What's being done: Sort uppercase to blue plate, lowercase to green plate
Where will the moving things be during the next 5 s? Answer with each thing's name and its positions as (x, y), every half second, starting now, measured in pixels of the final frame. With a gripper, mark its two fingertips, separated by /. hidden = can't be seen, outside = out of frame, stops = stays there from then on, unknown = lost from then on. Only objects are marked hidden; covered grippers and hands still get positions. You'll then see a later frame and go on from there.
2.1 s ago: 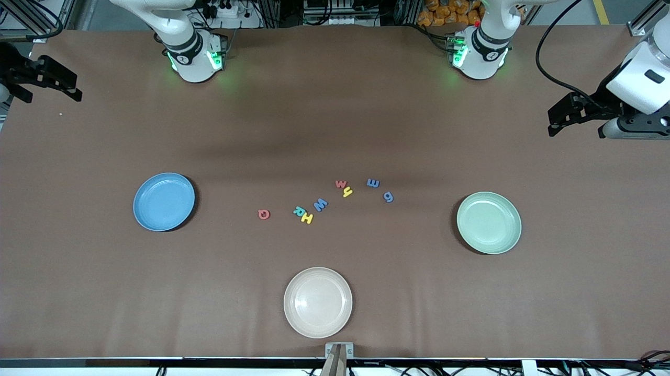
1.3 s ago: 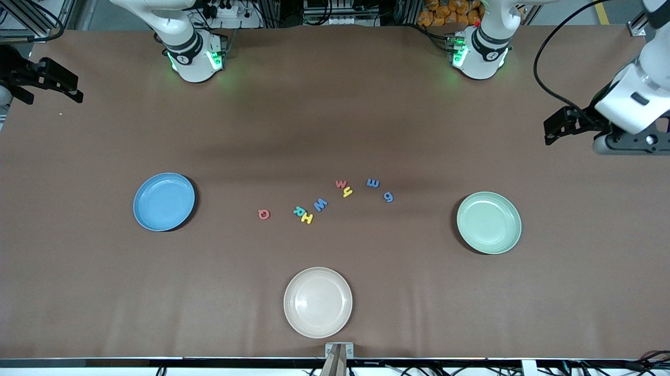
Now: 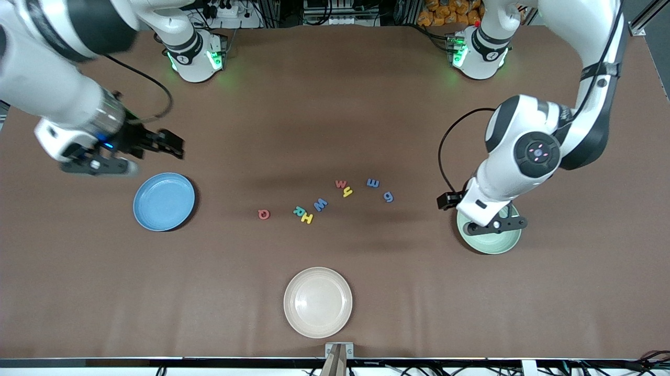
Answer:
robot's left gripper: (446, 208)/(479, 203) (438, 217)/(470, 210) (415, 216)/(445, 208) (396, 216)/(423, 205) (390, 214)/(417, 203) (390, 214)/(417, 203) (390, 214)/(416, 203) (389, 217)/(416, 207) (398, 208)/(425, 198) (386, 202)/(413, 193) (377, 201)/(403, 192)
robot's right gripper: (143, 155)/(180, 155) (189, 187)/(221, 187) (226, 199)/(255, 200) (240, 207)/(269, 208) (245, 211)/(273, 212) (251, 215)/(276, 215) (250, 217)/(273, 216) stops

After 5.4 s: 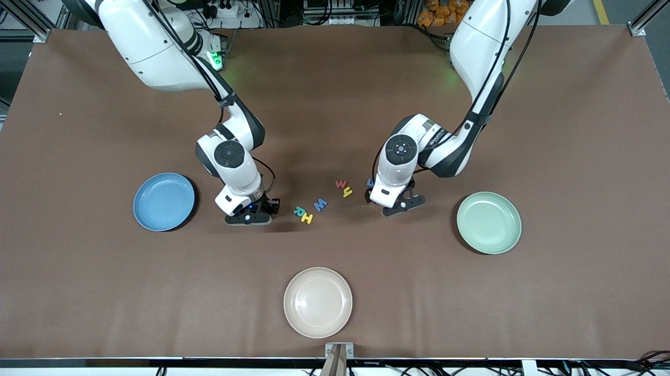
robot's left gripper: (375, 201)/(400, 192) (378, 202)/(403, 193) (378, 201)/(402, 192) (382, 200)/(392, 197) (386, 203)/(393, 200) (404, 214)/(412, 211) (436, 217)/(444, 214) (468, 222)/(476, 220) (487, 225)/(497, 222) (475, 225)/(503, 218) (461, 224)/(489, 216)
robot's right gripper: (256, 218)/(269, 217) (258, 218)/(268, 218) (256, 219)/(267, 218) (238, 221)/(249, 220) (207, 222)/(218, 220) (180, 214)/(191, 211) (161, 210)/(172, 207) (152, 207)/(163, 203) (154, 207)/(170, 202) (184, 204)/(200, 200) (215, 205)/(237, 195)

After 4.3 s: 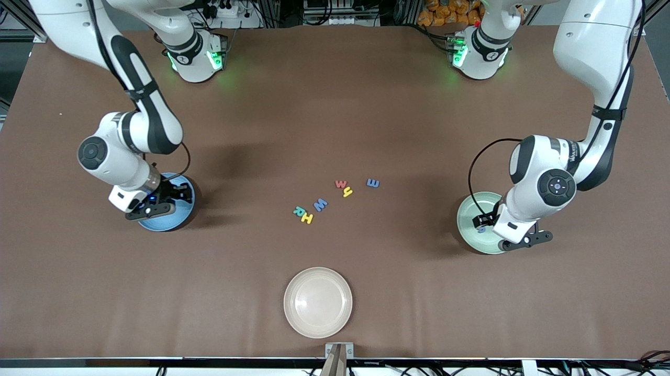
robot's left gripper: (480, 225)/(503, 220) (465, 224)/(493, 217) (453, 224)/(481, 215) (445, 225)/(469, 210) (442, 228)/(463, 208) (415, 220)/(434, 200) (391, 208)/(407, 186) (381, 209)/(391, 186) (372, 205)/(380, 181) (366, 199)/(375, 176) (365, 195)/(373, 172)
robot's right gripper: (174, 204)/(189, 201) (208, 204)/(227, 197) (231, 207)/(253, 194) (268, 202)/(287, 186) (276, 211)/(292, 195) (281, 216)/(297, 200) (286, 217)/(301, 202) (289, 220)/(303, 205) (291, 221)/(306, 206) stops

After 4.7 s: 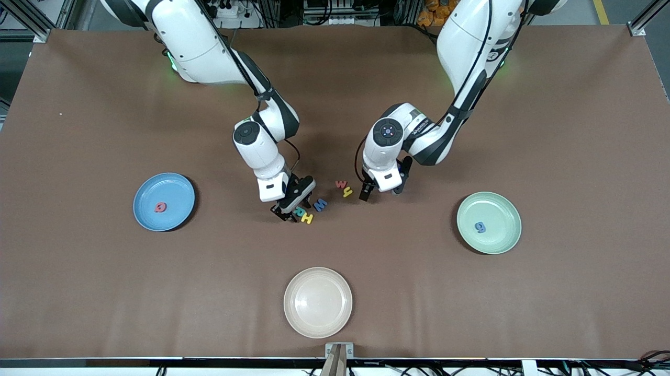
robot's left gripper: (364, 196)/(373, 173) (366, 195)/(375, 172) (368, 192)/(372, 179) (373, 194)/(376, 187) (408, 215)/(410, 208) (447, 228)/(450, 221) (472, 228)/(476, 221) (485, 225)/(490, 219) (487, 221)/(494, 211) (462, 223)/(481, 203) (433, 221)/(452, 200)
robot's right gripper: (295, 221)/(308, 207) (296, 220)/(307, 209) (298, 219)/(306, 211) (300, 218)/(306, 212) (300, 218)/(306, 212) (300, 219)/(306, 213) (300, 218)/(306, 211) (292, 215)/(298, 209) (247, 211)/(253, 205) (190, 207)/(198, 202) (169, 208)/(176, 203)

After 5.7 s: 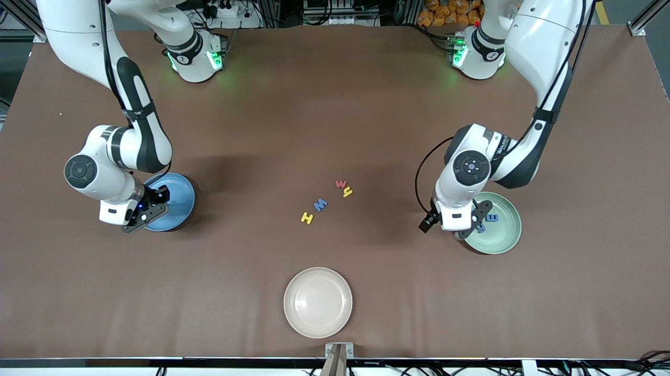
robot's left gripper: (427, 227)/(445, 206) (449, 240)/(469, 220) (463, 243)/(485, 225) (463, 241)/(487, 224) (478, 242)/(505, 228) (485, 246)/(513, 232) (494, 248)/(522, 235) (505, 249)/(534, 235) (499, 247)/(528, 235) stops
robot's right gripper: (157, 210)/(165, 205) (156, 212)/(167, 205) (187, 211)/(200, 207) (239, 205)/(256, 205) (278, 205)/(295, 209) (288, 214)/(303, 221) (296, 213)/(311, 220) (300, 213)/(315, 220) stops

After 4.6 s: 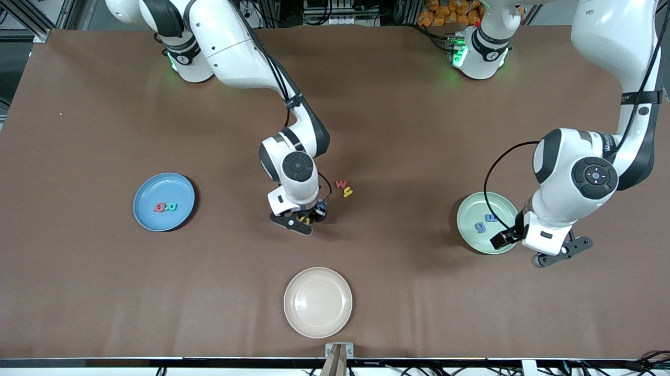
robot's left gripper: (498, 247)/(527, 234) (497, 247)/(526, 234) (496, 246)/(526, 234) (496, 246)/(526, 234) (493, 240)/(523, 227) (449, 228)/(478, 215) (396, 210)/(423, 197) (347, 196)/(370, 183) (338, 200)/(361, 187) stops
robot's right gripper: (300, 216)/(311, 220) (301, 216)/(310, 220) (301, 217)/(310, 220) (293, 216)/(303, 218) (269, 217)/(279, 218) (218, 214)/(229, 213) (182, 197)/(192, 194) (150, 197)/(160, 193) (146, 198)/(156, 195) stops

